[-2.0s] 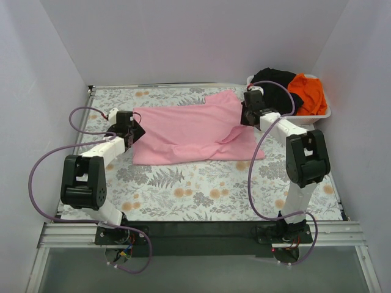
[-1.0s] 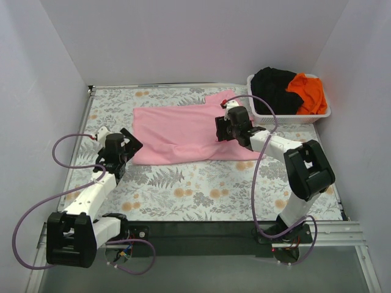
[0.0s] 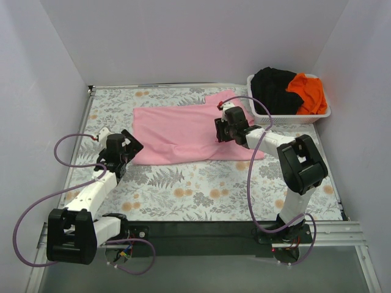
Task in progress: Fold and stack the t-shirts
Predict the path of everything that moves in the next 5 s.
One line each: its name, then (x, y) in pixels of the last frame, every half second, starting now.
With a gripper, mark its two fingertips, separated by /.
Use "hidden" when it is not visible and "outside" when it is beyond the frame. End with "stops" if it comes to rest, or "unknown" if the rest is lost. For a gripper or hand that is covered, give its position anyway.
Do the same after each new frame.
robot's left gripper: (123, 157)/(138, 143) (123, 157)/(138, 143) (123, 157)/(138, 143) (126, 160)/(140, 147) (126, 168)/(138, 159) (126, 165)/(138, 156) (131, 163)/(134, 160) (133, 162)/(135, 161) (132, 160)/(134, 159) (129, 158)/(130, 156) (126, 157)/(128, 156)
robot's right gripper: (217, 136)/(224, 134) (220, 136)/(221, 135) (211, 124)/(217, 122) (217, 126)/(230, 123) (225, 145)/(238, 143) (232, 154)/(245, 153) (237, 153)/(251, 152) (248, 152)/(262, 153) (254, 152)/(266, 154) (259, 154)/(261, 154) (262, 155)/(264, 156)

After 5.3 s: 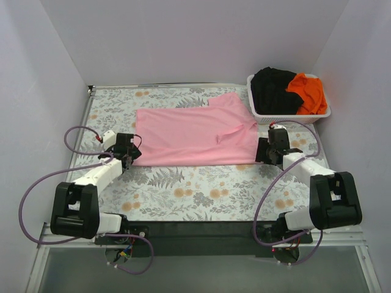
robot's left gripper: (116, 167)/(132, 154) (122, 151)/(134, 142) (131, 148)/(140, 144) (133, 144)/(142, 139) (135, 144)/(144, 140) (138, 142)/(141, 141) (137, 144)/(141, 143) (136, 143)/(142, 140) (136, 144)/(142, 141) (139, 145)/(141, 144) (134, 146)/(135, 145)
robot's right gripper: (259, 158)/(272, 160) (254, 152)/(270, 153) (252, 150)/(267, 152) (250, 151)/(265, 151) (248, 152)/(263, 152) (248, 151)/(263, 152) (247, 157)/(262, 158) stops

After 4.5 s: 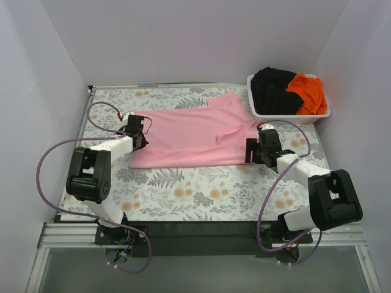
pink t-shirt: (198, 135) (197, 136) (197, 136) (197, 136) (197, 136) (197, 136) (197, 136) (197, 136) (196, 136) (196, 139) (199, 148)
robot's left gripper: (139, 145)/(141, 145) (133, 146)/(135, 145) (132, 145)/(134, 144) (132, 145)/(134, 144) (128, 145)/(130, 144) (123, 145)/(132, 140) (115, 136)/(131, 126) (118, 124)/(135, 115) (118, 126)/(136, 117) stops
robot's right gripper: (246, 157)/(261, 158) (247, 158)/(261, 158) (249, 155)/(264, 156) (253, 156)/(265, 156) (259, 156)/(261, 156) (259, 157)/(261, 157) (251, 148)/(267, 149) (234, 133)/(247, 131) (230, 152)/(243, 150) (227, 159)/(240, 157) (232, 172)/(246, 169)

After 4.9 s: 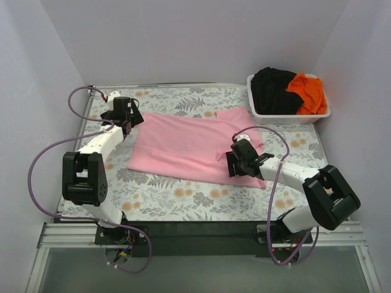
robot's left gripper: (117, 128)/(136, 119) (125, 126)/(144, 120) (128, 119)/(146, 114) (134, 116)/(150, 111) (143, 113)/(152, 111) (144, 114)/(146, 114) (140, 117)/(142, 116) (137, 118)/(139, 118) stops
robot's right gripper: (232, 171)/(246, 168) (224, 129)/(240, 127) (228, 117)/(242, 115) (229, 122)/(242, 120) (230, 123)/(244, 121) (232, 123)/(247, 121) (228, 103)/(242, 102) (227, 106)/(241, 104) (227, 107)/(240, 106) (226, 107)/(235, 106) (230, 107)/(231, 106)

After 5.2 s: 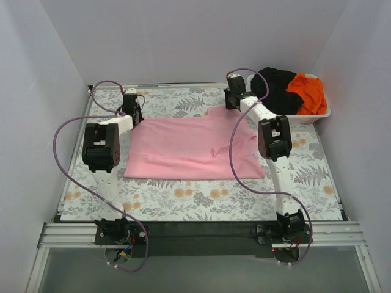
pink t-shirt: (196, 147) (196, 146) (195, 148) (194, 154) (194, 157) (195, 157) stops
robot's left gripper: (134, 118)/(136, 118) (132, 115)/(134, 115) (127, 117)/(130, 116) (127, 129)/(129, 129) (124, 138)/(129, 136) (115, 140)/(131, 131) (128, 144)/(144, 137) stops
robot's right gripper: (230, 106)/(231, 106) (235, 100)/(237, 100) (235, 118)/(237, 118) (238, 129)/(240, 129) (241, 141)/(243, 141) (236, 141)/(252, 139) (214, 140)/(226, 135) (208, 140)/(217, 136) (210, 144)/(214, 142) (214, 150)/(215, 150) (214, 162)/(222, 158)

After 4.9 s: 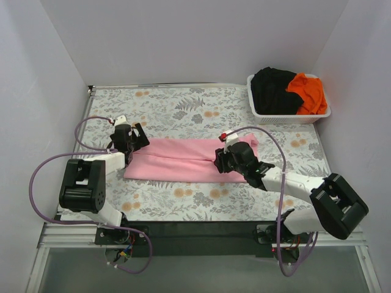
robot's left gripper: (130, 145)/(146, 138) (164, 140)/(181, 140) (178, 142)/(195, 144) stops
robot's right gripper: (214, 162)/(221, 158) (221, 151)/(231, 148) (224, 152)/(234, 149) (226, 154)/(236, 152) (225, 151)/(235, 150) (230, 154)/(232, 153) (234, 153)/(236, 153) (230, 171)/(240, 169) (219, 148)/(232, 146) (216, 148)/(229, 145) (224, 146)/(237, 144)

